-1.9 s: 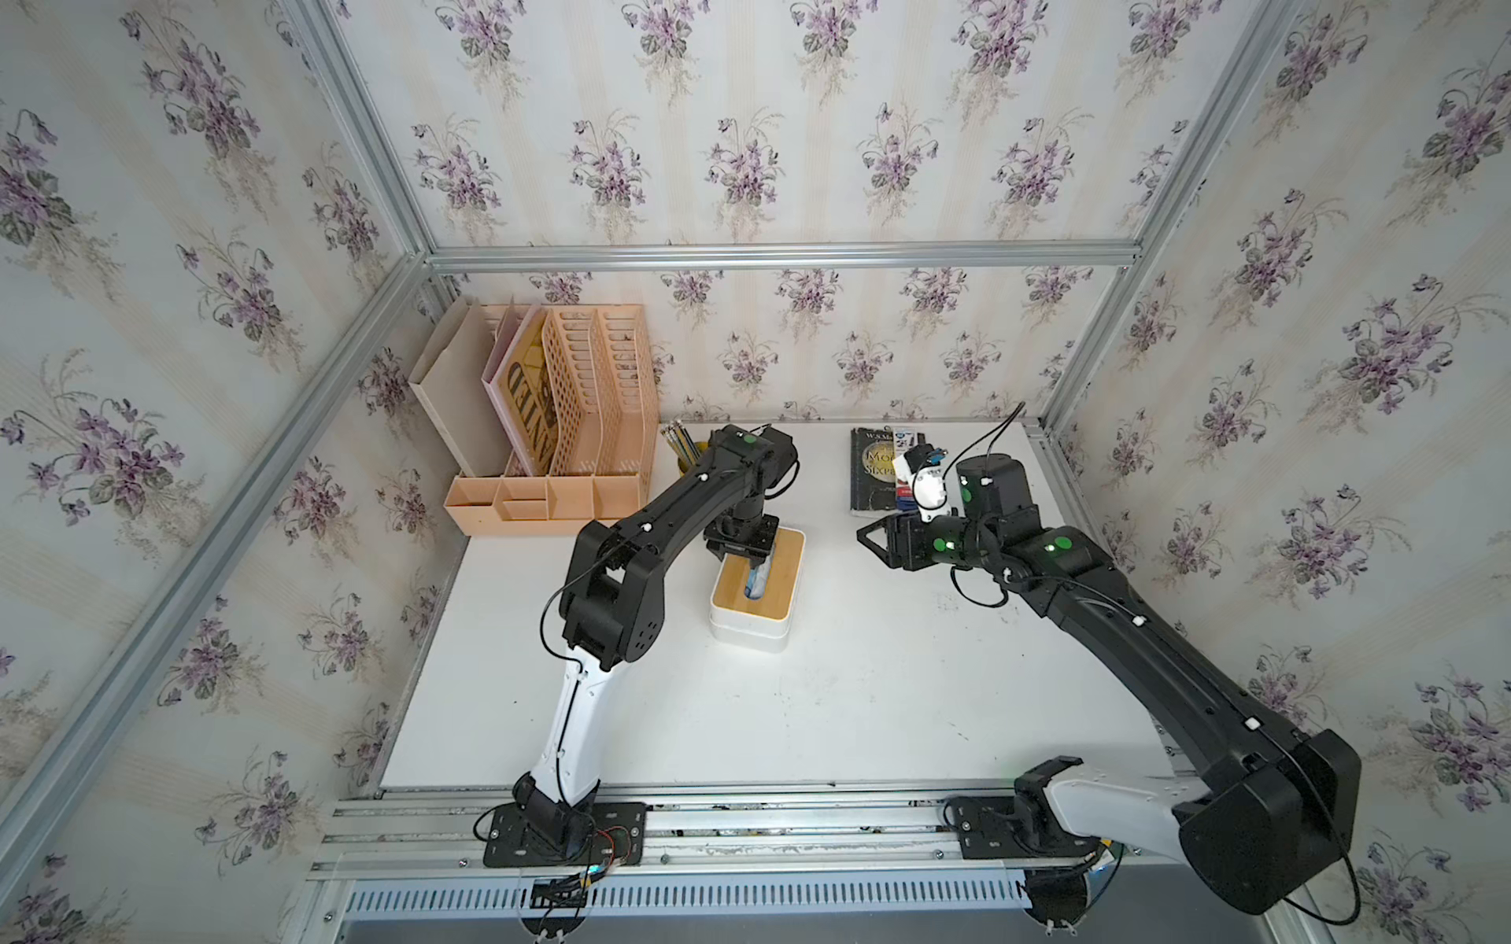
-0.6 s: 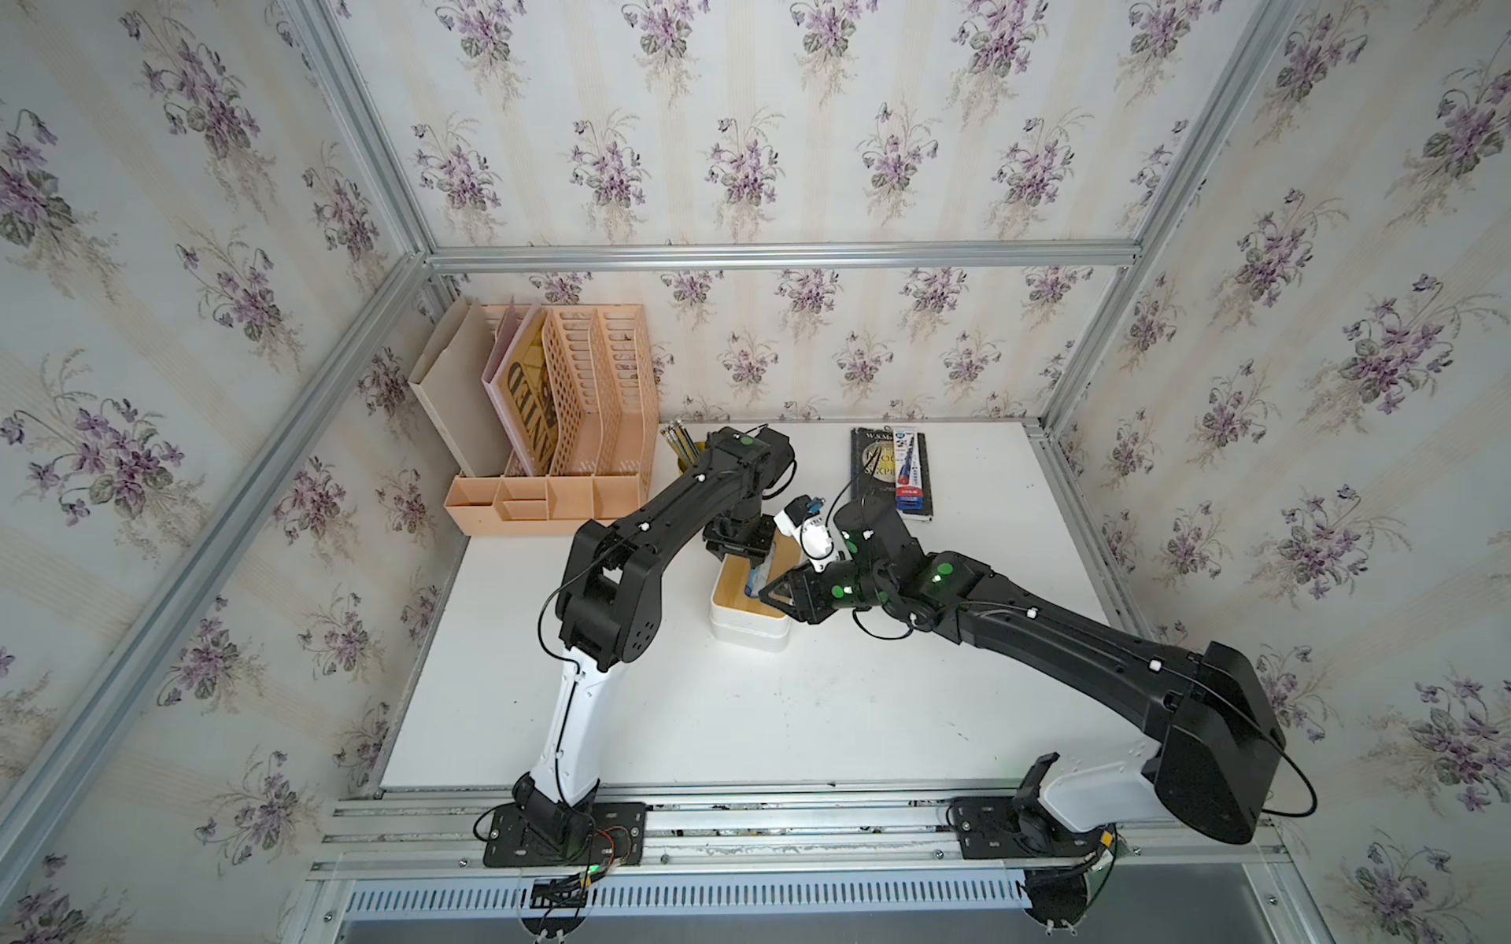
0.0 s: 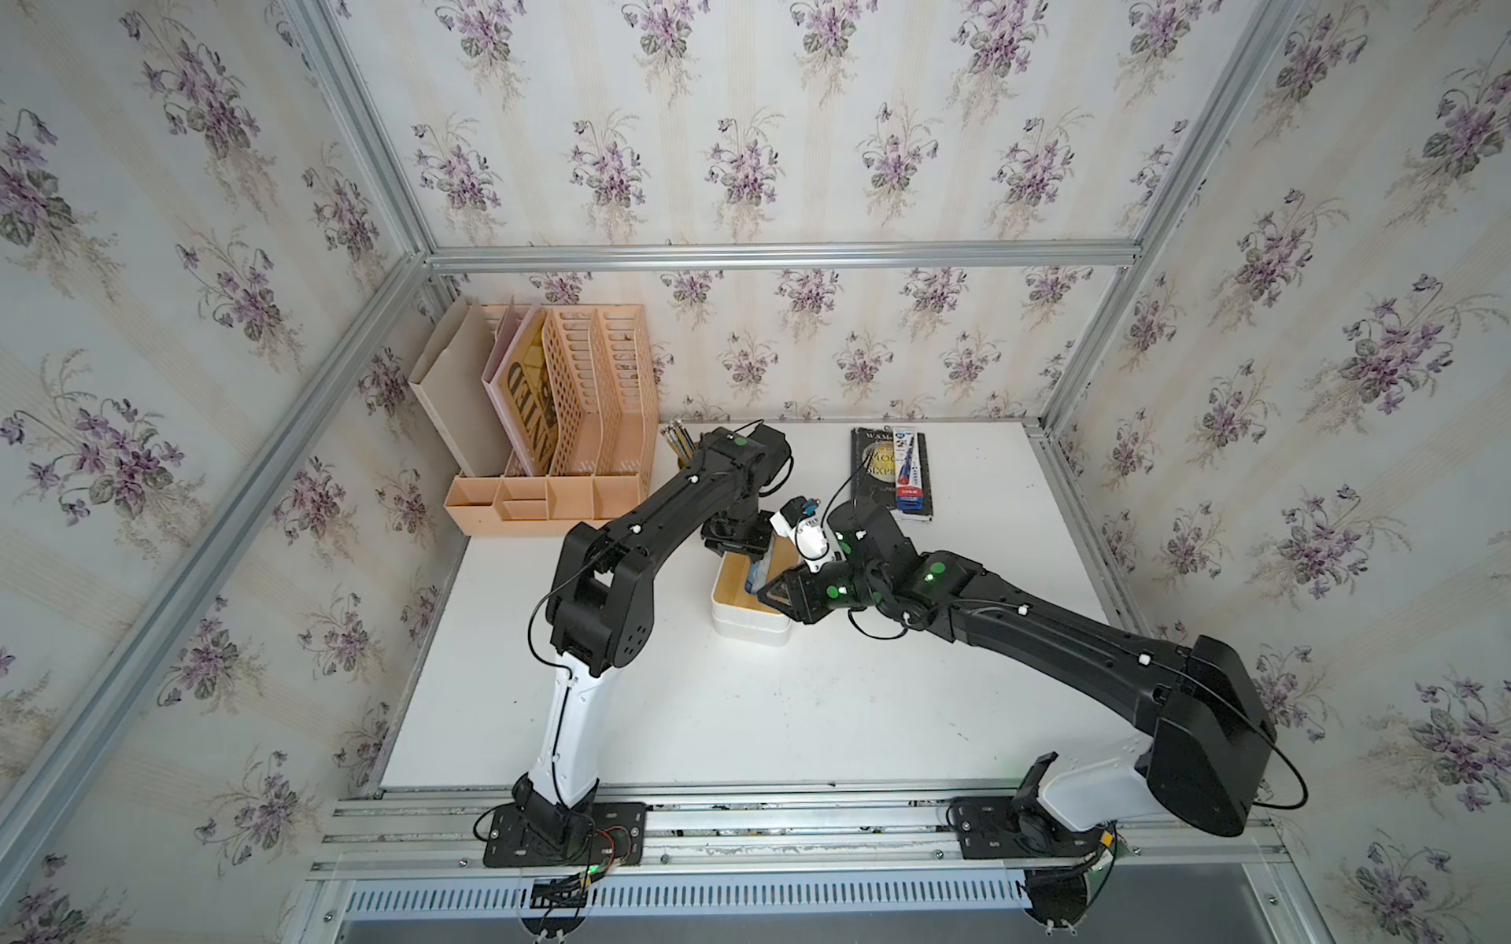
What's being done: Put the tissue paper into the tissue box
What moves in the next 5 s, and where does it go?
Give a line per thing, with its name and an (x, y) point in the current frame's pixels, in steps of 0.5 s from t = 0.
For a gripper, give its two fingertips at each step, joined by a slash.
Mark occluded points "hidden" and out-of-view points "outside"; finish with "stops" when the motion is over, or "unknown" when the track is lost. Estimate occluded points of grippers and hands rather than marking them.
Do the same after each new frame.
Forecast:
white tissue box: (755, 590) (755, 585) (755, 585) (755, 585) (755, 585) (772, 597) (807, 595) (833, 589) stops
slotted wooden lid: (758, 569) (758, 564) (758, 564) (758, 564) (758, 564) (770, 578) (807, 578) (835, 572) stops
blue and white tissue pack: (755, 578) (758, 573) (758, 573) (758, 573) (758, 573) (770, 583) (807, 581) (833, 575) (841, 573) stops
robot's left gripper: (727, 554)/(753, 559) (716, 537)/(761, 545) (670, 530)/(726, 531) (671, 527)/(723, 526) stops
robot's right gripper: (759, 595)/(772, 589) (765, 594)/(782, 585) (776, 562)/(815, 547) (760, 551)/(803, 541) (766, 572)/(811, 561) (775, 573)/(803, 566) (814, 571)/(841, 565) (846, 566)/(873, 561) stops

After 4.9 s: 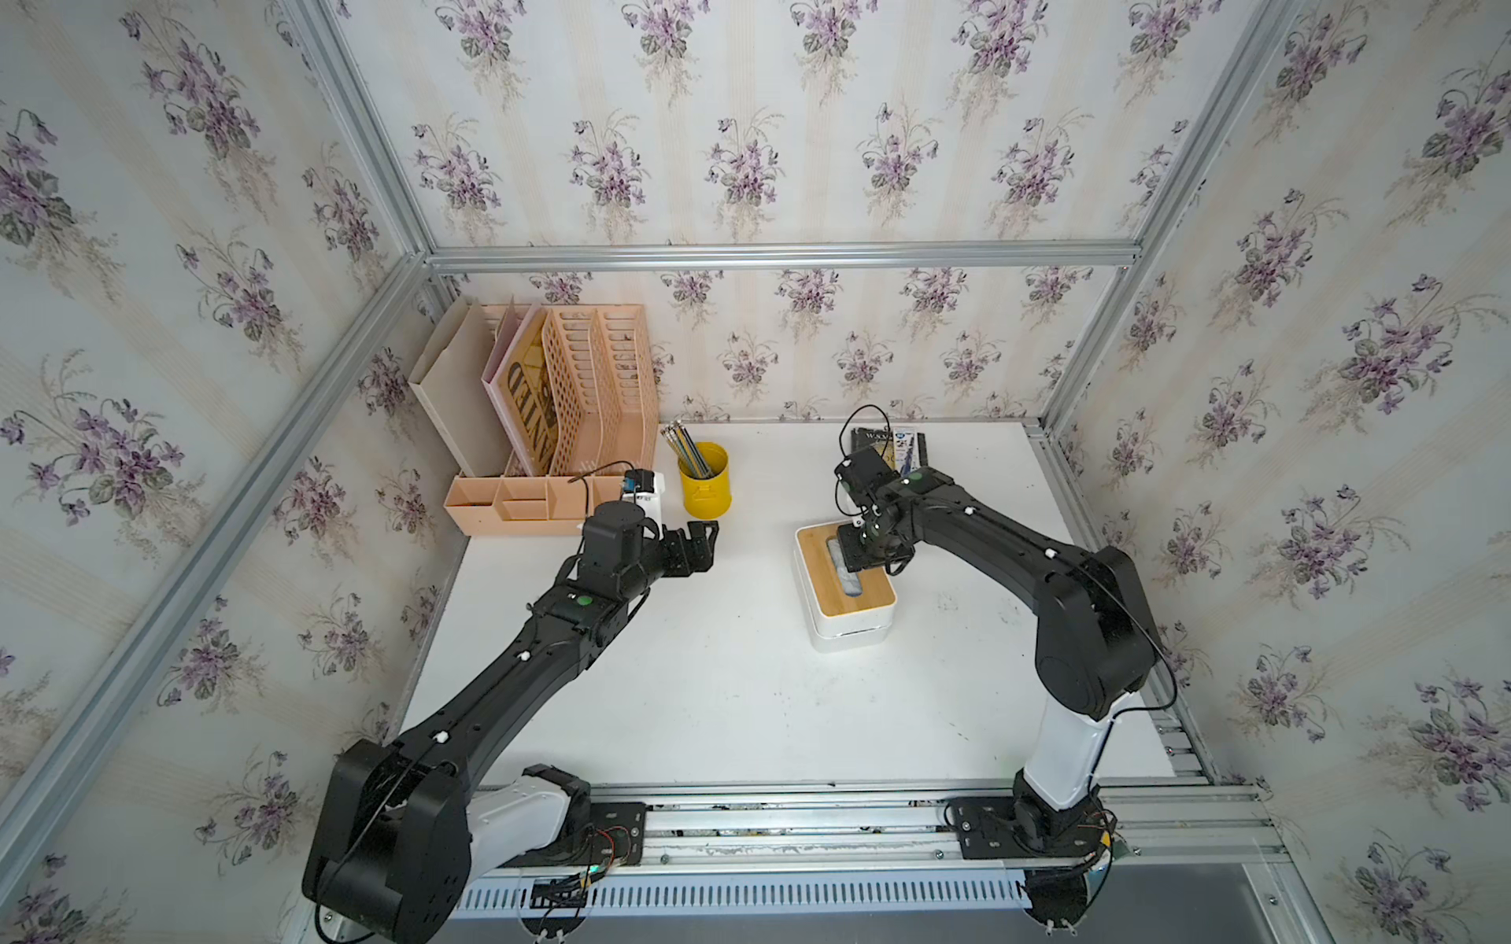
robot's left gripper: (666, 528)/(715, 526) (667, 529)/(716, 526) (667, 530)/(716, 527) (668, 530)/(717, 527) (669, 530)/(718, 527) (671, 530)/(720, 527) (702, 523)/(750, 526) (755, 515)/(800, 523) stops

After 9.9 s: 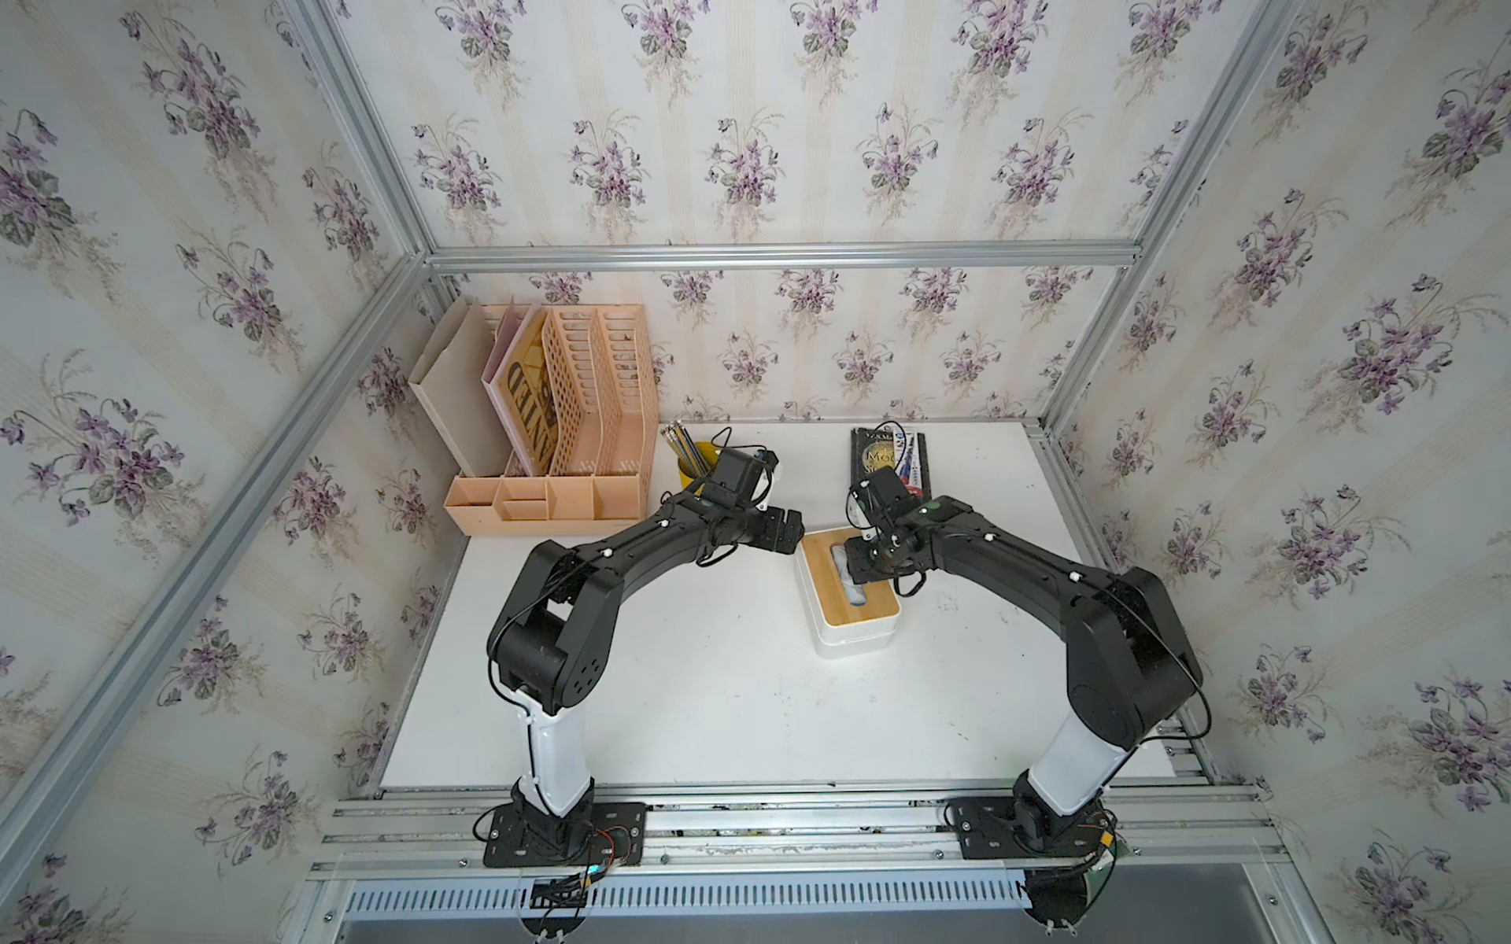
robot's right gripper: (850, 569)/(876, 564) (844, 555)/(880, 549) (826, 572)/(853, 565) (819, 618)/(832, 613) (817, 616)/(830, 611) (809, 613)/(820, 608) (817, 610)/(833, 604) (849, 614)/(873, 604) (850, 628)/(871, 618) (849, 642)/(868, 633) (844, 642)/(861, 634)

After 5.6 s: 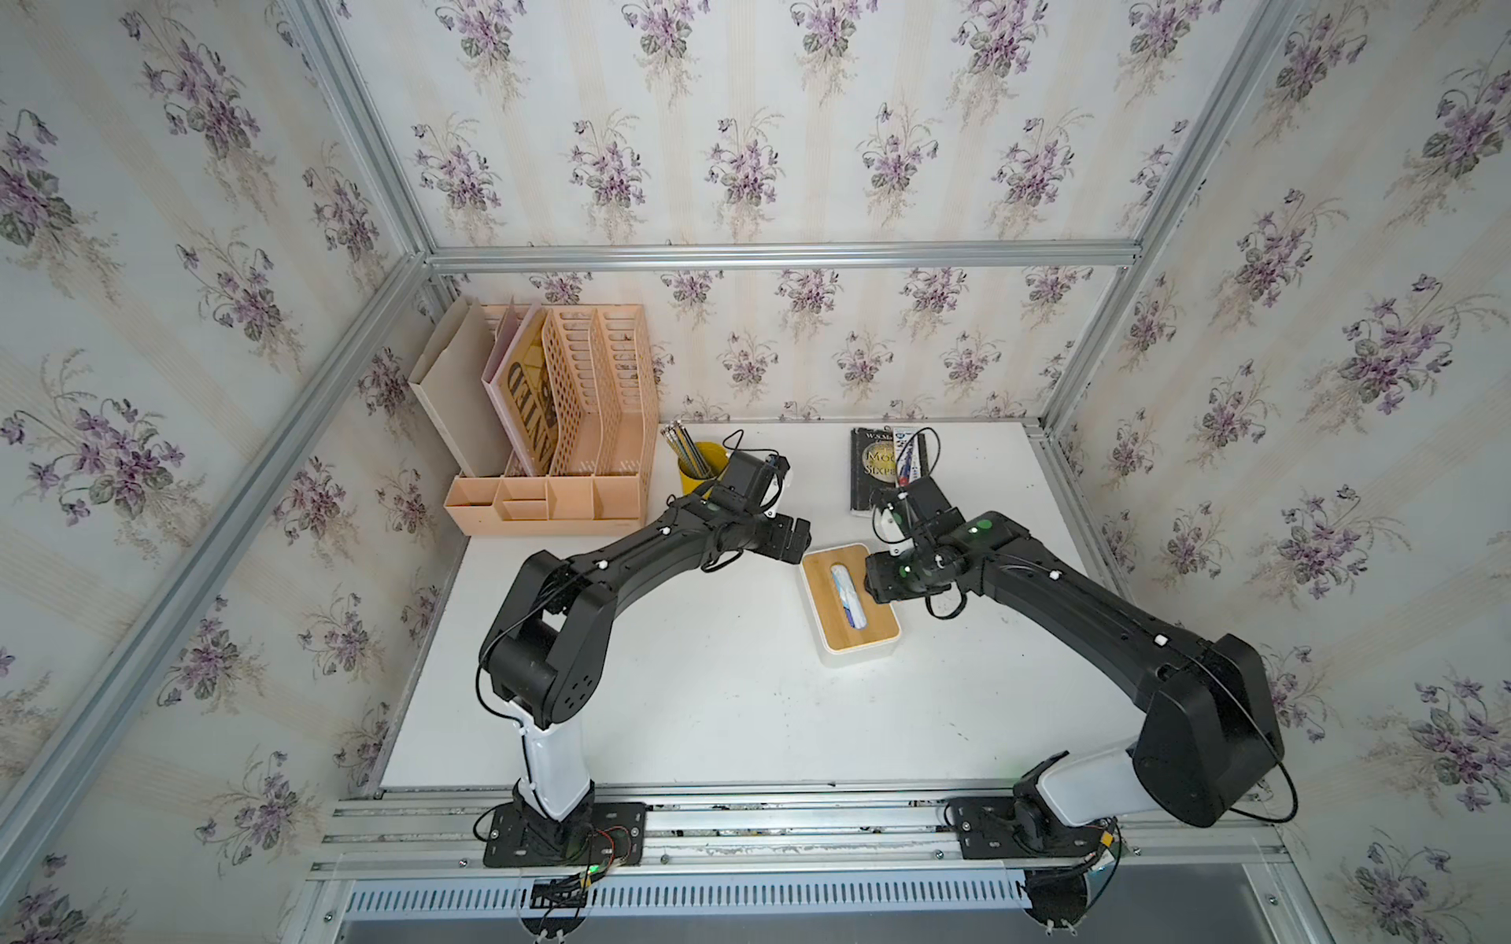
white tissue box: (850, 607) (852, 607) (850, 607) (843, 604) (809, 597) stops
slotted wooden lid: (850, 597) (852, 597) (850, 597) (843, 597) (809, 590) stops
blue and white tissue pack: (848, 597) (850, 597) (848, 597) (841, 597) (809, 590) stops
robot's left gripper: (759, 527)/(807, 541) (766, 556)/(815, 571) (770, 556)/(818, 569) (771, 546)/(819, 556) (751, 542)/(800, 554) (727, 537)/(778, 548) (725, 539)/(774, 548) (729, 538)/(777, 546) (731, 538)/(779, 546) (712, 517)/(765, 527) (607, 532)/(667, 541)
robot's right gripper: (868, 585)/(898, 580) (881, 579)/(905, 579) (877, 592)/(895, 592) (866, 593)/(879, 594) (838, 592)/(847, 594) (835, 574)/(848, 576) (832, 561)/(854, 562) (830, 557)/(848, 558) (826, 554)/(840, 555) (830, 495)/(863, 494) (902, 504)/(960, 501)

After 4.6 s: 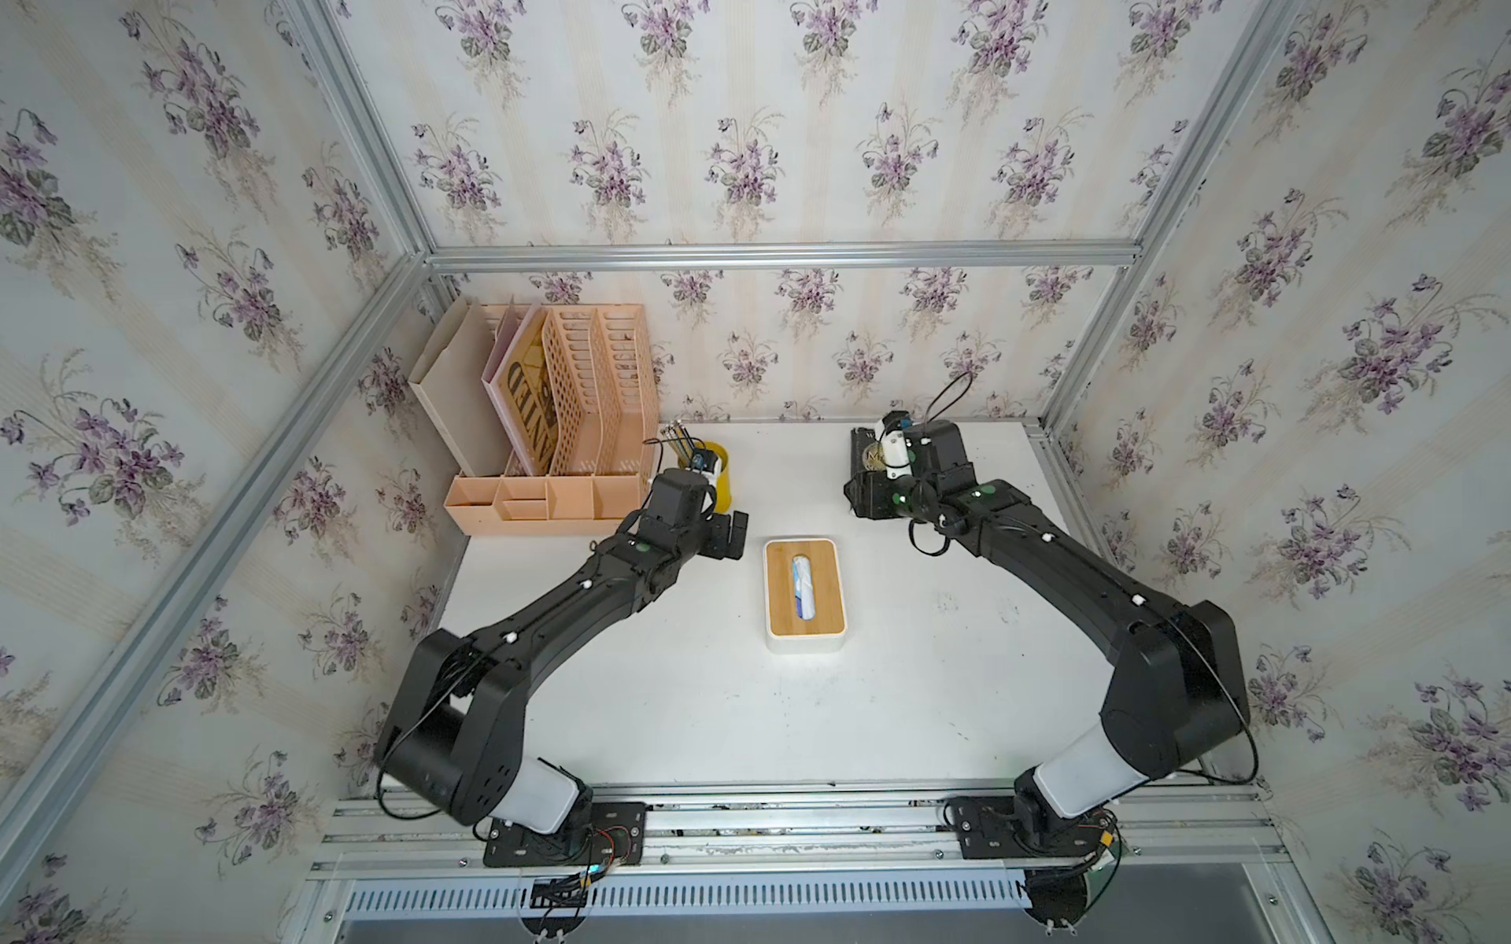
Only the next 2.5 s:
robot's left gripper: (688, 509)/(743, 521) (589, 540)/(649, 545) (561, 576)/(619, 574) (570, 542)/(628, 544) stops
robot's right gripper: (845, 489)/(880, 487) (913, 524)/(971, 520) (954, 541)/(1013, 544) stops

